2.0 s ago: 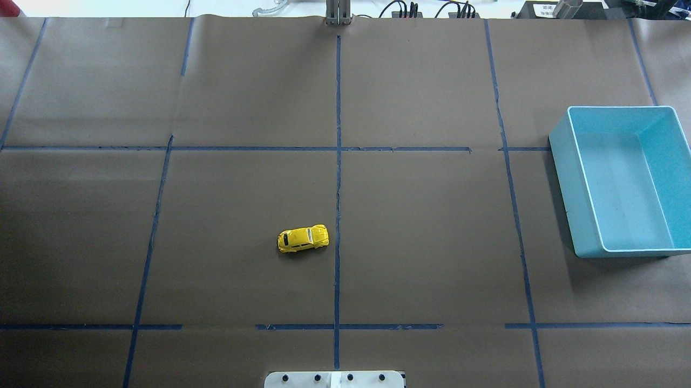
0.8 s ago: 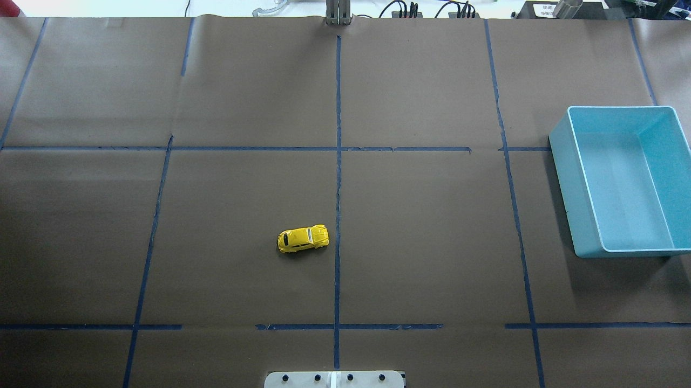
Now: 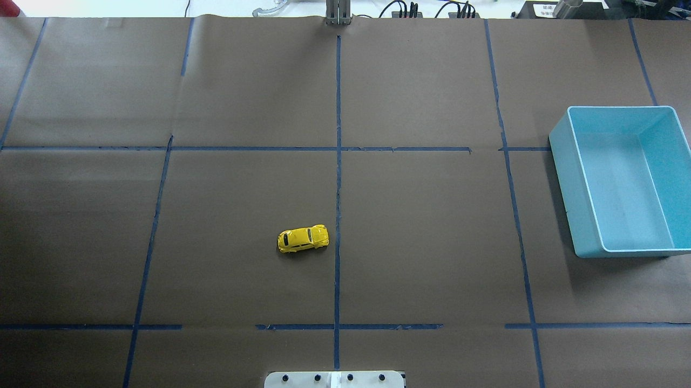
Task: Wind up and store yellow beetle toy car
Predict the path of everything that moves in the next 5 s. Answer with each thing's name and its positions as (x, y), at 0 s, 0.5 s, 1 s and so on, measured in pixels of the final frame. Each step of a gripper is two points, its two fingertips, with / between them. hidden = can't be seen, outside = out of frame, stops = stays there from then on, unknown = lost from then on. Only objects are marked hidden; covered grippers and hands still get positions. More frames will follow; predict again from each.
robot's left gripper: outside outside outside (5, 92)/(26, 135) (88, 103)/(92, 153) (200, 162)/(189, 211) (250, 177)/(243, 222) (281, 186)/(280, 228) (299, 209)/(300, 250) (299, 213)/(302, 253) (304, 210)/(309, 248)

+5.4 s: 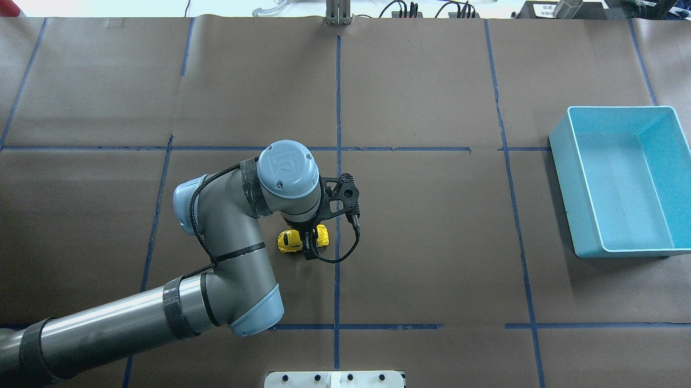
yellow beetle toy car: (303, 238) (303, 238) (303, 238) (303, 239) (300, 233) (307, 227) (315, 220) (323, 216) (323, 217) (309, 218) (286, 217)
robot's left gripper: (307, 211)/(312, 249) (312, 221)/(318, 260) (313, 223)/(320, 261) (314, 223)/(319, 253) (313, 224)/(316, 244) (316, 214)/(317, 236) (327, 209)/(328, 230) (336, 205)/(337, 226) (336, 207)/(337, 228) (327, 211)/(327, 231) (300, 206)/(299, 226)

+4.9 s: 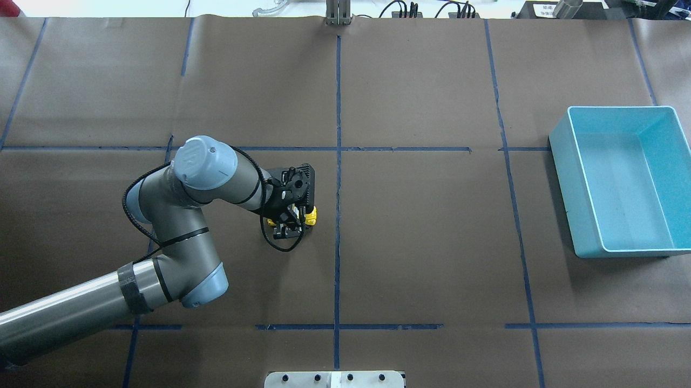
yellow beetle toy car: (293, 217) (263, 217) (231, 221) (356, 229) (465, 238) (543, 245) stops
robot's left gripper: (307, 207)/(307, 227) (271, 208)/(269, 228) (226, 202)/(224, 234) (194, 189)/(193, 228) (166, 185)/(169, 220) (135, 177)/(142, 205) (105, 171)/(121, 192) (29, 151)/(62, 164) outside outside outside
robot's right gripper: outside outside outside outside outside outside outside outside outside (648, 161)/(678, 137) (582, 205)/(597, 168)

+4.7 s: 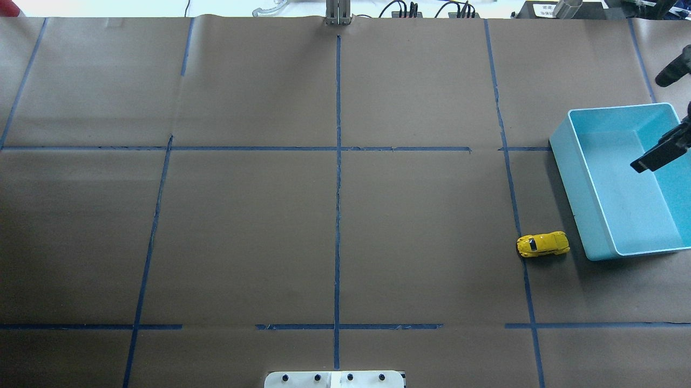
yellow beetle toy car: (543, 245) (543, 245) (543, 245) (543, 245) (543, 245) (543, 245) (543, 245) (543, 245) (555, 236) (575, 221) (642, 189)
robot's right gripper: (614, 178)/(639, 149) (572, 222)/(576, 181) (548, 242)/(533, 202) (538, 257)/(516, 220) (552, 262)/(527, 226) (559, 265)/(534, 230) (555, 265)/(532, 230) (557, 266)/(534, 231) (550, 257)/(539, 240) (577, 234)/(566, 214) (646, 196)/(638, 174)

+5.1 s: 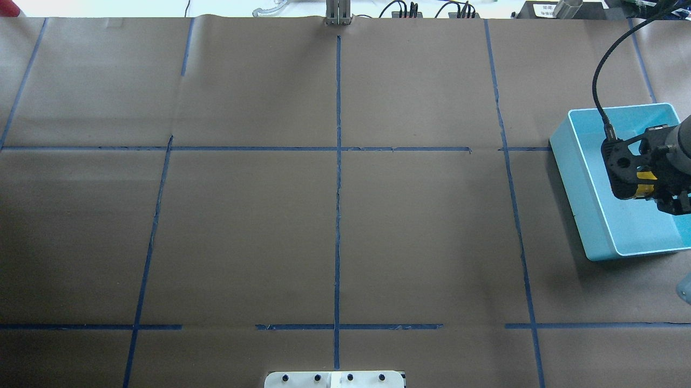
yellow beetle toy car: (651, 184) (650, 177) (634, 186) (629, 189) (622, 194) stops
robot's right gripper: (649, 194)/(641, 172) (651, 188)/(646, 168) (635, 198)/(632, 180) (628, 200)/(625, 183) (624, 206)/(619, 181) (662, 191)/(661, 154) outside outside outside outside outside

